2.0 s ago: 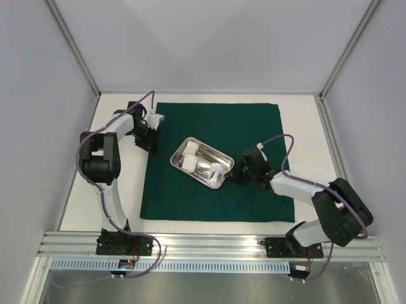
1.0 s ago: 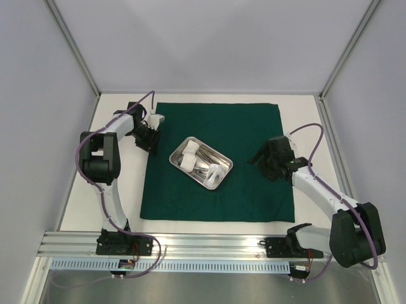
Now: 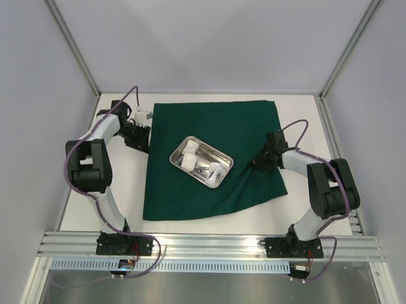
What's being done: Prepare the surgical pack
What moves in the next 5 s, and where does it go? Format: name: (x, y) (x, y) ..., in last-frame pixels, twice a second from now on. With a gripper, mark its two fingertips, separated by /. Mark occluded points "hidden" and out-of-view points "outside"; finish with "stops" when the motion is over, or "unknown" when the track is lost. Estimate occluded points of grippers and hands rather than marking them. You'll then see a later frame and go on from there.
green surgical drape: (213, 158) (217, 156) (220, 157) (220, 156) (216, 155) (210, 158) (204, 161) stops
robot's left gripper: (143, 150)/(149, 152) (140, 150)/(146, 152) (147, 151)/(154, 154) (156, 152)/(156, 152) (152, 163)/(152, 163) (147, 178)/(147, 178) (139, 178)/(143, 180) (138, 177)/(142, 179) (137, 177)/(142, 179) (133, 176)/(138, 177) (129, 176)/(135, 178)
robot's right gripper: (251, 166)/(251, 166) (260, 157)/(260, 157) (263, 160)/(272, 165) (260, 161)/(260, 161) (250, 143)/(252, 144) (232, 143)/(241, 145) (226, 156)/(229, 156) (229, 165)/(229, 165) (227, 170)/(227, 170) (214, 167)/(229, 167) (186, 225)/(195, 210)

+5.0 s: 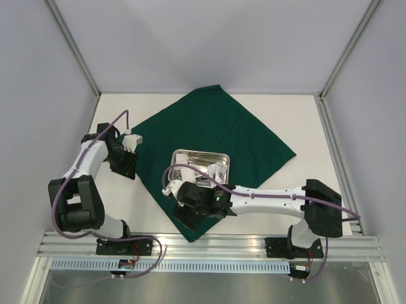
green surgical drape: (206, 161) (206, 160) (207, 158) (207, 153) (206, 147) (205, 144) (205, 143) stops
steel tray with instruments and gauze: (199, 169) (199, 169) (199, 170) (199, 169) (200, 166) (200, 161) (201, 157) (202, 154) stops
robot's left gripper: (129, 176)/(135, 178) (127, 177)/(133, 179) (127, 177)/(133, 180) (127, 173)/(133, 175) (134, 155)/(139, 157) (147, 148)/(151, 151) (159, 150)/(163, 153) (160, 151)/(165, 153) (158, 148)/(163, 151) (114, 137)/(126, 138) (114, 146)/(125, 147)
robot's right gripper: (186, 225)/(195, 210) (188, 238)/(194, 225) (195, 223)/(195, 223) (196, 188)/(196, 188) (197, 148)/(197, 148) (204, 135)/(204, 135) (208, 129)/(208, 129) (207, 127)/(214, 125) (208, 118)/(223, 115) (266, 142)/(280, 147) (282, 156)/(294, 164)

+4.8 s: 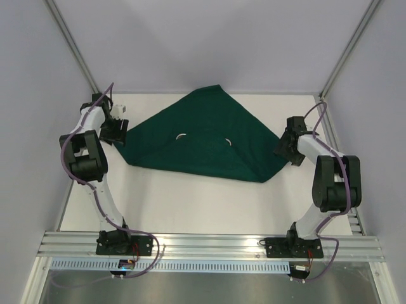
green surgical drape: (206, 141) (206, 141) (206, 141) (209, 139) (217, 139) (222, 141) (222, 141) (222, 141) (223, 141) (215, 138) (208, 135)
robot's left gripper: (113, 144)/(125, 145) (119, 147)/(123, 148) (127, 146)/(127, 146) (140, 129)/(140, 129) (180, 123)/(180, 123) (211, 136)/(211, 136) (219, 149)/(219, 149) (224, 143)/(229, 146) (191, 123)/(197, 126) (169, 150)/(173, 150) (172, 154)/(174, 154)
robot's right gripper: (278, 156)/(292, 163) (279, 154)/(291, 162) (279, 153)/(291, 161) (262, 149)/(274, 154) (244, 155)/(254, 158) (233, 151)/(242, 154) (233, 150)/(244, 152) (267, 138)/(280, 145) (283, 153)/(292, 161) (284, 152)/(284, 152) (232, 117)/(232, 117)

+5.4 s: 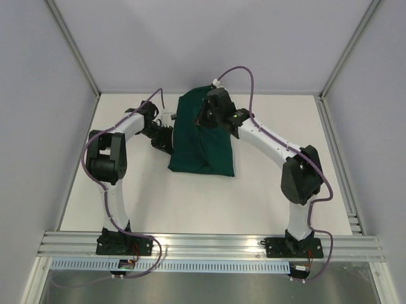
green surgical drape: (202, 132) (202, 132) (202, 132) (202, 132) (202, 132) (201, 132) (200, 131) (200, 130) (200, 130) (199, 133) (198, 144)
robot's left gripper: (173, 153)/(173, 153) (172, 153)/(173, 153) (166, 149)/(171, 149) (174, 131)/(181, 133) (176, 135)/(176, 135) (179, 117)/(179, 117) (173, 134)/(173, 134) (168, 135)/(172, 136) (163, 137)/(170, 139) (172, 150)/(173, 150) (170, 168)/(170, 168)
robot's right gripper: (195, 121)/(195, 121) (181, 134)/(182, 134) (173, 127)/(188, 130) (214, 125)/(229, 128) (220, 153)/(234, 156) (220, 153)/(233, 156) (218, 154)/(230, 157) (218, 158)/(226, 160) (219, 158)/(226, 160) (222, 161)/(224, 161) (222, 177)/(224, 177)

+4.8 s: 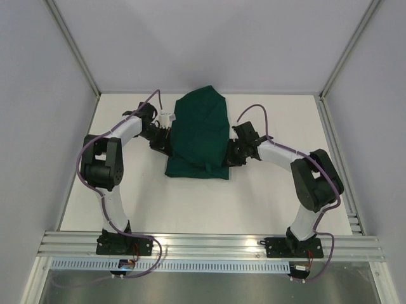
green surgical drape: (199, 136) (196, 152) (195, 156) stops
robot's left gripper: (172, 155)/(172, 155) (166, 181)/(169, 182) (164, 167)/(168, 168) (166, 168)/(166, 168) (164, 161)/(164, 161) (161, 156)/(164, 156) (158, 139)/(161, 140) (159, 149)/(162, 149) (159, 144)/(163, 144) (155, 125)/(164, 125) (163, 130)/(165, 130)
robot's right gripper: (223, 165)/(224, 166) (218, 183)/(229, 184) (219, 143)/(232, 144) (217, 145)/(226, 147) (220, 144)/(221, 144) (218, 130)/(223, 133) (206, 122)/(207, 123) (206, 124)/(206, 124) (210, 111)/(210, 111) (214, 110)/(220, 116) (215, 122)/(217, 123)

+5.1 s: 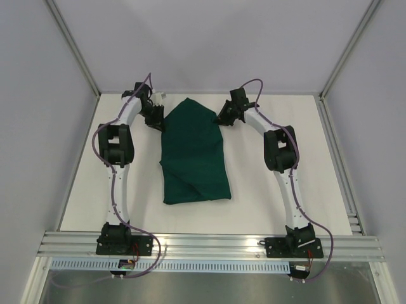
green surgical drape: (193, 155) (193, 152) (194, 155) (196, 166) (197, 174) (197, 174) (197, 174) (197, 173) (195, 177) (194, 183) (193, 184)
robot's left gripper: (164, 130)/(165, 130) (165, 123)/(165, 123) (164, 129)/(164, 129) (164, 155)/(164, 155) (163, 167)/(163, 167) (162, 170)/(162, 170) (162, 170)/(162, 170) (162, 169)/(162, 169) (160, 166)/(162, 169) (163, 165)/(165, 169) (159, 170)/(164, 175)
robot's right gripper: (215, 122)/(216, 123) (217, 119)/(217, 119) (222, 121)/(222, 121) (221, 155)/(221, 155) (216, 150)/(232, 151) (204, 139)/(219, 141) (204, 147)/(204, 147) (204, 137)/(204, 137) (202, 179)/(202, 179) (203, 211)/(205, 209) (211, 214)/(221, 206)

